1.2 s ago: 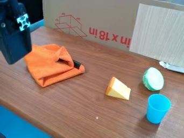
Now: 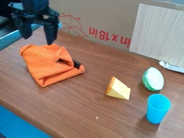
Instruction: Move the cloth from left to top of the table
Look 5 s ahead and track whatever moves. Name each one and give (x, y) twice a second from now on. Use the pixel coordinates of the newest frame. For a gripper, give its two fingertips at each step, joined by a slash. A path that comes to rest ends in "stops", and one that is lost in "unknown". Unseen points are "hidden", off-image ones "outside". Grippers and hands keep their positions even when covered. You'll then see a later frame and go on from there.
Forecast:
orange cloth with black tag: (51, 64) (51, 64) (51, 64) (51, 64) (51, 64) (52, 64) (56, 62) (77, 62) (89, 63) (86, 65) (83, 65)
black robot gripper: (26, 39)/(50, 44) (19, 48)/(39, 53) (18, 57)/(36, 61) (25, 61)/(42, 65) (33, 65)/(50, 70) (36, 69)/(52, 73) (41, 67)/(57, 72) (62, 68)/(78, 73) (74, 68)/(90, 74) (58, 65)/(75, 71) (24, 62)/(43, 67)

